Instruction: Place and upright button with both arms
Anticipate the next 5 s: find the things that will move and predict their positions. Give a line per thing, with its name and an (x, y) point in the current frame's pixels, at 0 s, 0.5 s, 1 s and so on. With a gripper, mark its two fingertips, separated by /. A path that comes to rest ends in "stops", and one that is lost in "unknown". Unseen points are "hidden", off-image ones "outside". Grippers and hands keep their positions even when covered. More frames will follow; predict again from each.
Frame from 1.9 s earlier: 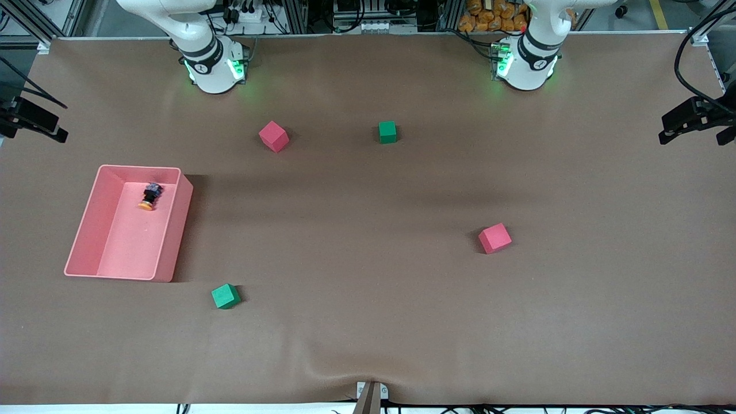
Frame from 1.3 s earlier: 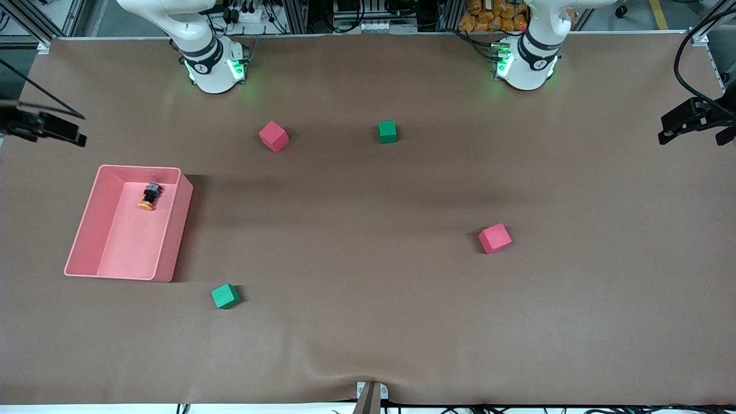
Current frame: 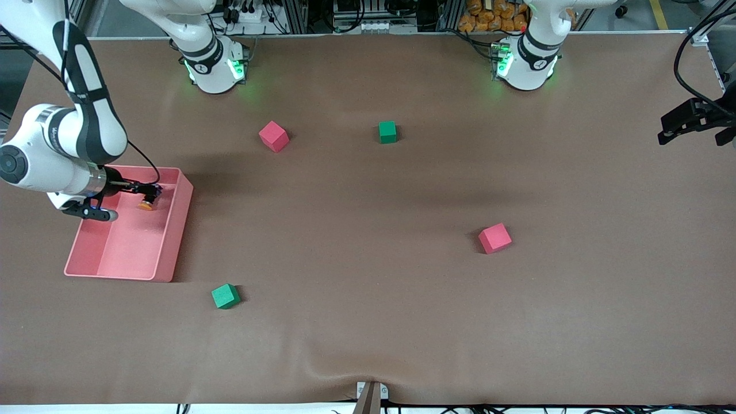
black push button with orange cap: (149, 197) (149, 197) (149, 197) (148, 198) (145, 202) (135, 207) (119, 214) (132, 227) (209, 232) hidden hidden
robot's right gripper: (124, 185)/(153, 190) (132, 183)/(159, 188) (139, 186)/(164, 191) (149, 189)/(161, 191) (148, 191)/(159, 192) (133, 201)/(146, 202) (116, 205)/(129, 204) (127, 223)/(141, 217) (212, 235)/(226, 225) (287, 220)/(300, 213) (327, 204)/(341, 201)

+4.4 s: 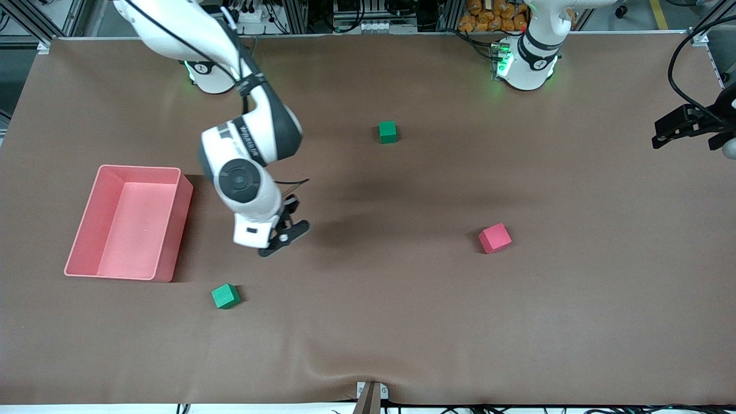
robot's left gripper: (656, 145)/(709, 145) (656, 145)/(708, 146) (655, 146)/(708, 146) (651, 146)/(703, 147) (643, 149)/(694, 151) (639, 151)/(689, 153) (639, 151)/(690, 153) (639, 151)/(689, 153) (620, 156)/(669, 160) (564, 172)/(608, 178) (487, 187)/(528, 191)
robot's right gripper: (273, 225)/(285, 217) (319, 206)/(333, 202) (349, 202)/(362, 201) (367, 199)/(380, 200) (368, 197)/(380, 198) (368, 203)/(380, 205) (368, 206)/(381, 207) (361, 210)/(386, 212) (361, 214)/(391, 216) (288, 233)/(322, 235) (176, 211)/(213, 216)

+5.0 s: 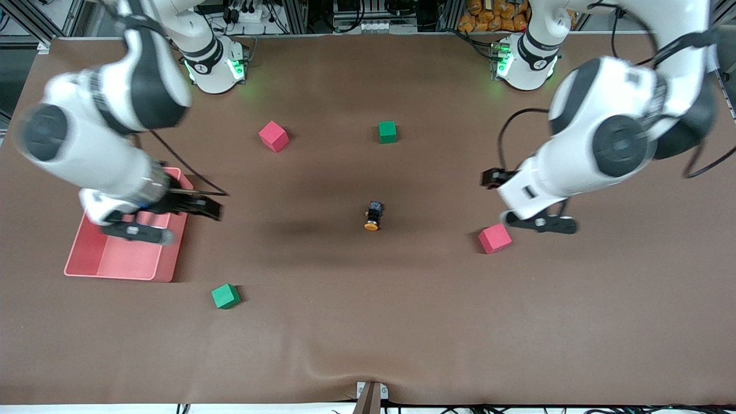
robot's left gripper: (490, 186)/(532, 191) (437, 202)/(473, 206) (391, 210)/(424, 209) (366, 213)/(397, 212) (364, 211)/(394, 211) (357, 208)/(387, 210) (359, 207)/(386, 210) (360, 205)/(386, 208) (364, 205)/(386, 208) stops
robot's right gripper: (182, 212)/(218, 218) (56, 182)/(95, 184) (38, 150)/(84, 149) (47, 132)/(96, 126) (28, 143)/(78, 139) (45, 145)/(94, 138) (38, 145)/(88, 140) (23, 144)/(72, 141) (21, 144)/(70, 141) (32, 142)/(81, 138) (18, 128)/(66, 126)

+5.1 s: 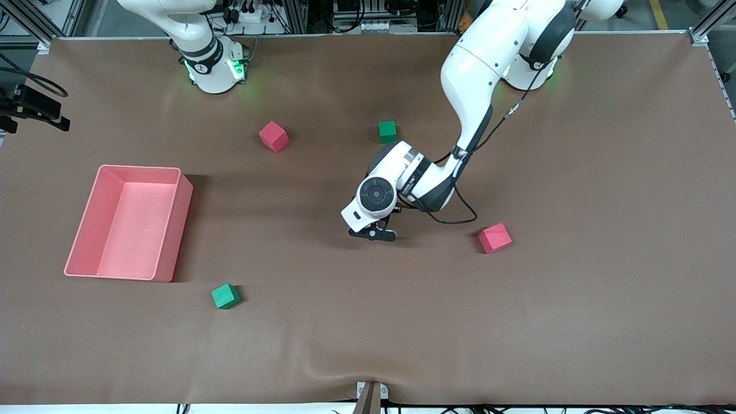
black push button with orange cap: hidden hidden (381, 239) (373, 238) (375, 237) (376, 231) (375, 223) (376, 221) (376, 217) stops
robot's left gripper: (369, 207)/(382, 208) (368, 210)/(381, 211) (371, 222)/(385, 221) (362, 231)/(375, 227) (361, 233)/(374, 227) (369, 234)/(381, 226) (367, 228)/(379, 221) (370, 228)/(381, 221) stops
robot's right gripper: (18, 128)/(66, 126) (14, 131)/(62, 130) (29, 132)/(76, 134) (17, 129)/(64, 133) (15, 129)/(61, 133) (8, 130)/(54, 135) stops

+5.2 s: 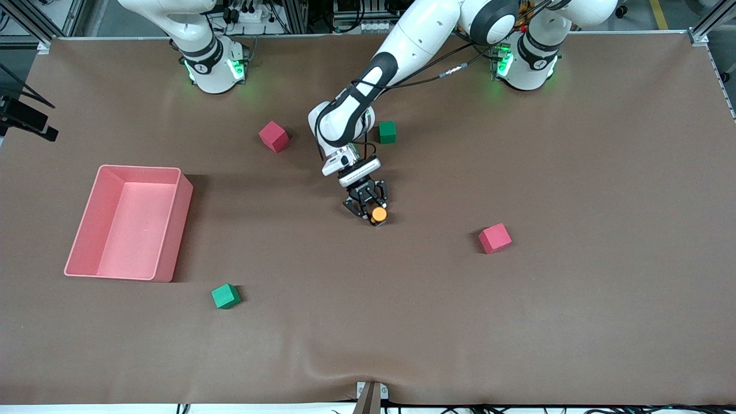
robot's left gripper: (374, 225)/(385, 217) (365, 225)/(389, 211) (365, 224)/(389, 208) (357, 207)/(382, 192) (351, 186)/(377, 168) (386, 197)/(418, 176) (452, 213)/(492, 194) (509, 231)/(552, 214) (558, 243)/(603, 231) (606, 217)/(652, 207) (622, 167)/(669, 160)

